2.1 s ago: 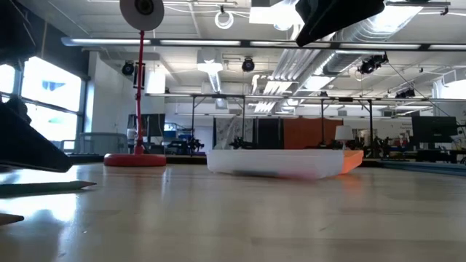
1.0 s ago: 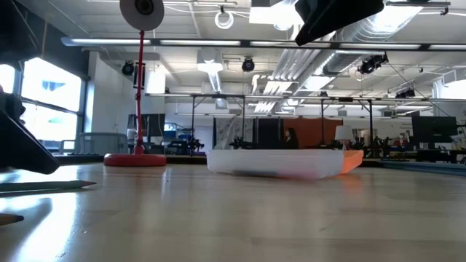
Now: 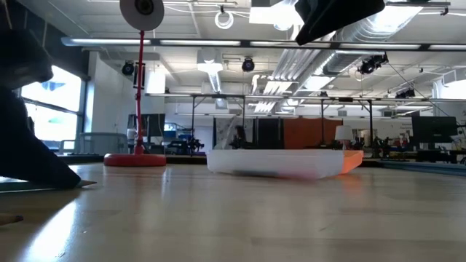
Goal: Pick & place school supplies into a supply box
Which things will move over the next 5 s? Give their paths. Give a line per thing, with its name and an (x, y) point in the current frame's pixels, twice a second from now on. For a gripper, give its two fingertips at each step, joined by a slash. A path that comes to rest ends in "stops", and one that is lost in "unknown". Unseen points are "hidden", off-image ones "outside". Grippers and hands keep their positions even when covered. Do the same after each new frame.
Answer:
green pencil: (42, 187) (49, 186) (99, 164) (175, 129) (238, 104) (248, 120) (257, 135) (261, 137) (264, 136) (267, 135) hidden
robot's left gripper: (66, 206)/(66, 209) (75, 210)/(75, 212) (108, 203)/(109, 204) (195, 149)/(197, 149) (292, 113)/(294, 112) (313, 149)/(315, 149) (309, 151)/(311, 151) (311, 151)/(312, 152) (308, 149)/(310, 150) (322, 140)/(323, 141) (314, 147)/(317, 147)
robot's right gripper: (310, 37)/(300, 41) (311, 38)/(301, 42) (323, 25)/(313, 31) outside outside outside outside outside outside outside outside

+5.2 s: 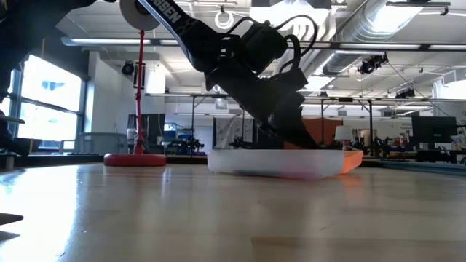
orange pencil: (7, 219) (7, 219) (7, 219) (7, 219) (7, 219) hidden hidden hidden (155, 100) (277, 97) (292, 131)
robot's left gripper: (311, 147)/(317, 148) (321, 81)/(325, 75) outside outside outside outside outside outside outside outside outside
robot's right gripper: outside outside outside/(326, 8) outside outside outside outside outside (184, 98)/(184, 97) (320, 82)/(320, 82) (303, 135)/(303, 135)

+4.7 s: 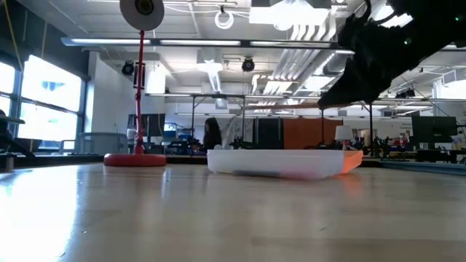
orange pencil: (298, 106) (288, 147) (281, 153) hidden hidden hidden hidden hidden hidden hidden hidden
translucent supply box with orange lid: (285, 163) (285, 163) (285, 163) (285, 163) (285, 163) (285, 163) (285, 163) (285, 163) (282, 160) (277, 155) (274, 144)
robot's left gripper: outside outside outside outside outside outside (199, 60)/(201, 60) (245, 176)/(246, 176) (246, 174)/(246, 174) stops
robot's right gripper: (318, 102)/(318, 102) (296, 149)/(297, 149) (282, 150)/(284, 149) (324, 92)/(325, 91) (363, 130)/(364, 130) (365, 130)/(365, 130) (369, 143)/(369, 143) (372, 159)/(372, 159) (350, 161)/(350, 161) (339, 143)/(339, 143) (329, 115)/(329, 115)

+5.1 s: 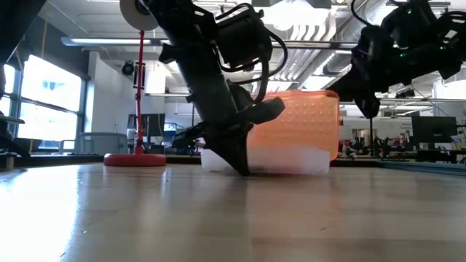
translucent supply box with orange lid: (274, 140) (295, 156) (295, 156) (295, 156) (295, 156) (295, 156) (301, 156) (307, 156) stops
robot's left gripper: (245, 172)/(247, 171) (265, 137)/(265, 136) (250, 90)/(250, 90) (253, 113)/(253, 113) (260, 141)/(261, 140) (261, 140)/(262, 140) (270, 138)/(272, 137) (274, 136)/(277, 135) (272, 107)/(274, 107) (259, 126)/(260, 126) (258, 136)/(259, 136)
robot's right gripper: (328, 110)/(328, 110) (333, 102)/(333, 102) (322, 96)/(322, 96) (311, 126)/(311, 126) (316, 133)/(316, 133) (332, 146)/(332, 146) (333, 136)/(333, 136) (335, 113)/(335, 113) (357, 140)/(357, 140) (359, 142)/(359, 142) (352, 139)/(352, 139)

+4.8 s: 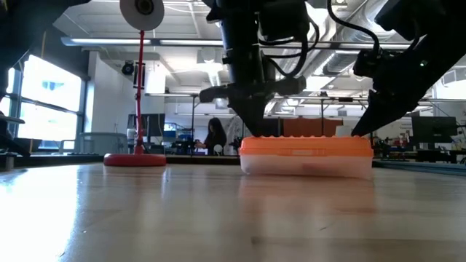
robot's left gripper: (257, 137)/(259, 137) (258, 136)/(260, 136) (234, 39)/(236, 39) outside (138, 15)/(138, 14) (120, 45)/(120, 44) (113, 33)/(111, 30) (117, 69)/(116, 68) (117, 73)/(115, 72) stops
robot's right gripper: (355, 140)/(355, 140) (348, 139)/(348, 139) (339, 54)/(339, 54) (376, 17)/(376, 17) outside (401, 1)/(401, 1) outside outside (380, 41)/(380, 41) (378, 50)/(378, 50) (378, 50)/(378, 50)

